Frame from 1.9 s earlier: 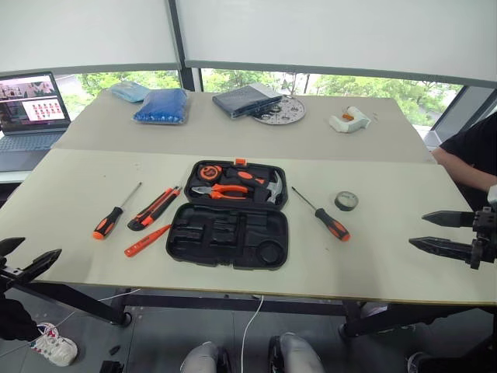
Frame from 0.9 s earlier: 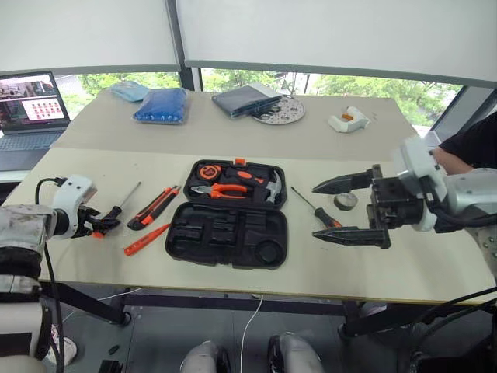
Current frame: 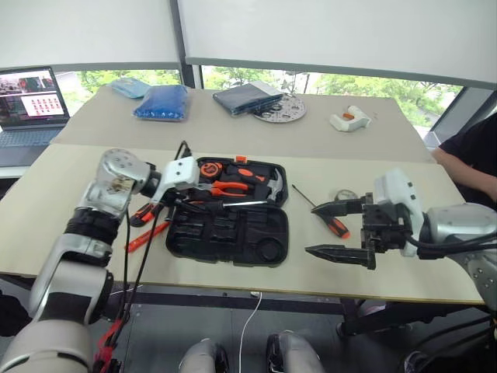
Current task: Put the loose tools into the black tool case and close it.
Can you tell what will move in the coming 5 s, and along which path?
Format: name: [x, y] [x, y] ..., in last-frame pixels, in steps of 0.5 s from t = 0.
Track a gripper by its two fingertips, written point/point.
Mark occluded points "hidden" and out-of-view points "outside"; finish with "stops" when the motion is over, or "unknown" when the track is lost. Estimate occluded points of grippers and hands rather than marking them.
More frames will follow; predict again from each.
black and orange screwdriver: [326, 218] [326, 218] [326, 218] [326, 218] [326, 218] [326, 218] [326, 218] [319, 218] [286, 218] [252, 217] [247, 220]
left gripper: [207, 205]/[210, 212] [210, 207]/[213, 214] [212, 197]/[217, 209] [214, 188]/[221, 204] [228, 205]/[228, 209] [228, 201]/[228, 211] [225, 181]/[228, 207] [221, 172]/[224, 208] [202, 185]/[204, 221] [184, 199]/[183, 234] [181, 199]/[181, 234]
right gripper: [311, 211]/[304, 249] [315, 211]/[305, 248] [312, 210]/[303, 247] [310, 208]/[301, 246] [310, 206]/[299, 243] [320, 209]/[307, 240] [347, 216]/[326, 237] [347, 219]/[326, 231] [298, 217]/[292, 227] [250, 215]/[257, 223] [255, 210]/[255, 232]

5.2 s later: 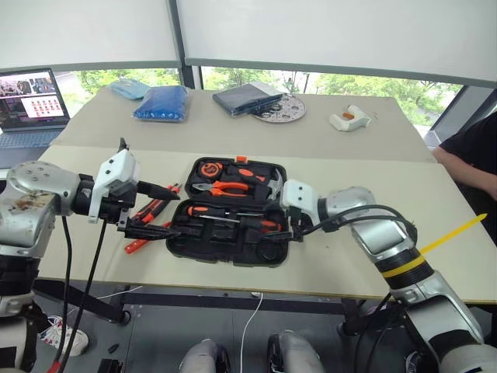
orange voltage tester pen: [146, 238] [145, 238] [143, 239] [143, 239] [145, 237] [141, 238] [143, 234] [200, 221] [207, 225] stops
left gripper: [181, 198]/[182, 233] [183, 196]/[184, 231] [184, 196]/[186, 231] [112, 228]/[130, 254] [117, 226]/[133, 248] [142, 230]/[151, 243] [144, 229]/[149, 237] [197, 216]/[199, 225] [203, 220]/[204, 228] [209, 198]/[203, 231] [213, 224]/[214, 229]
right gripper: [262, 207]/[257, 236] [245, 207]/[239, 221] [235, 220]/[236, 225] [268, 199]/[264, 230] [273, 200]/[267, 238] [278, 200]/[270, 239] [286, 211]/[279, 250] [287, 217]/[281, 257] [287, 221]/[280, 261] [286, 220]/[278, 259] [284, 221]/[276, 260]

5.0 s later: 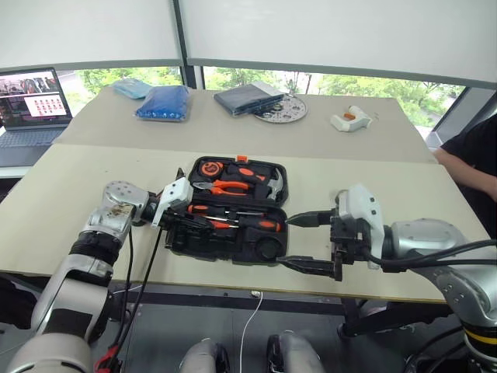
orange and black utility knife: [153, 206] [153, 206] [153, 206] [153, 206] [154, 206] [154, 206] [154, 198] [171, 202] [217, 243] stops
left gripper: [213, 224]/[214, 229] [214, 218]/[214, 222] [207, 220]/[207, 224] [192, 218]/[194, 224] [172, 210]/[181, 222] [152, 203]/[168, 219] [146, 195]/[161, 211] [162, 198]/[167, 214] [203, 234]/[199, 253] [213, 218]/[203, 253] [210, 230]/[207, 236]
right gripper: [284, 221]/[276, 260] [284, 223]/[276, 261] [283, 224]/[274, 262] [279, 222]/[271, 261] [269, 217]/[262, 256] [260, 212]/[253, 252] [261, 211]/[254, 251] [271, 217]/[263, 255] [280, 224]/[270, 262] stops

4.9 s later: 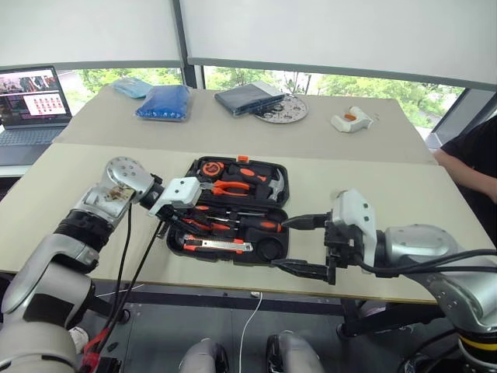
roll of black tape: [347, 200] [347, 200] hidden hidden hidden [345, 203] [326, 209] [307, 215] [291, 231] [280, 241] [281, 241]
left gripper: [211, 228]/[208, 234] [207, 241]/[204, 246] [214, 228]/[212, 234] [215, 211]/[215, 223] [217, 193]/[217, 212] [222, 186]/[223, 209] [223, 197]/[221, 220] [224, 208]/[220, 232] stops
right gripper: [280, 224]/[270, 262] [280, 224]/[269, 263] [280, 225]/[271, 264] [308, 222]/[294, 255] [335, 219]/[318, 246] [353, 211]/[333, 231] [329, 214]/[316, 229] [304, 218]/[298, 228] [284, 231]/[278, 246] [272, 236]/[264, 269] [271, 237]/[264, 272]

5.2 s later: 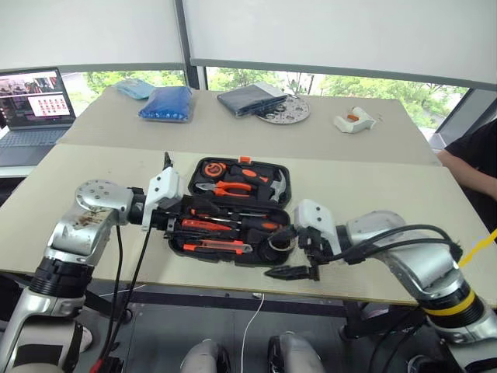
black and orange screwdriver: [222, 212] [222, 212] [222, 212] [221, 212] [222, 213] [235, 223] [243, 233] [242, 236] [239, 236] [243, 227] [251, 217]
black and orange screwdriver: [249, 223] [249, 223] [249, 223] [248, 223] [250, 223] [264, 234] [274, 244] [273, 247] [271, 247] [275, 237] [282, 224]
orange voltage tester pen: [208, 225] [208, 225] [208, 225] [208, 225] [209, 226] [221, 238] [230, 249] [229, 252] [227, 252] [232, 243] [241, 232]
orange and black utility knife: [217, 246] [217, 246] [217, 246] [217, 246] [218, 246] [232, 258] [242, 271] [242, 275] [241, 275] [246, 264] [256, 249]
roll of black tape: [281, 242] [278, 244] [275, 247] [271, 249] [272, 250] [290, 261] [302, 274] [302, 277] [301, 277] [305, 263] [312, 247]
black tool case: [234, 213] [234, 213] [234, 213] [234, 213] [235, 213] [248, 223] [258, 234] [256, 237] [254, 236] [259, 221] [269, 206]
left gripper: [221, 210]/[218, 235] [220, 209]/[217, 234] [219, 208]/[216, 233] [217, 207]/[214, 232] [180, 207]/[181, 216] [189, 224]/[188, 230] [189, 229]/[191, 239] [204, 211]/[205, 219] [220, 195]/[219, 198] [214, 183]/[215, 188] [209, 171]/[214, 182]
right gripper: [270, 238]/[264, 274] [272, 234]/[269, 266] [271, 234]/[267, 265] [269, 235]/[266, 263] [296, 223]/[293, 229] [309, 238]/[309, 242] [324, 242]/[321, 249] [316, 220]/[313, 227] [304, 199]/[304, 203] [312, 183]/[311, 187] [330, 176]/[326, 181]

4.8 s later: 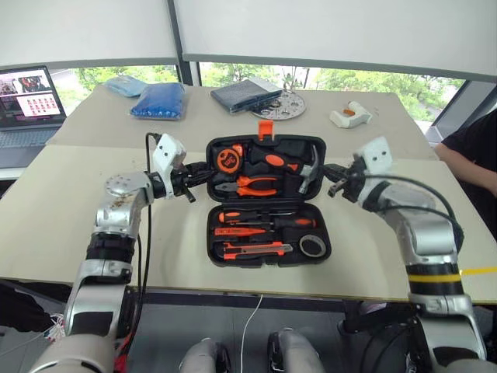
black tool case: [267, 201] [271, 219] [275, 232] [278, 228] [285, 233] [287, 233] [285, 232] [287, 232] [290, 235] stops
left gripper: [211, 164]/[217, 172] [187, 184]/[195, 202] [178, 199]/[187, 219] [237, 197]/[236, 201] [238, 198]/[237, 202] [266, 219]/[265, 223] [281, 220]/[280, 225] [284, 222]/[283, 227] stops
right gripper: [325, 165]/[321, 169] [340, 215]/[336, 223] [341, 263]/[337, 274] [312, 256]/[310, 260] [335, 249]/[334, 253] [320, 256]/[319, 260] [315, 255]/[315, 258] [319, 254]/[318, 257] [318, 234]/[318, 239] [326, 250]/[325, 254] [331, 254]/[330, 257]

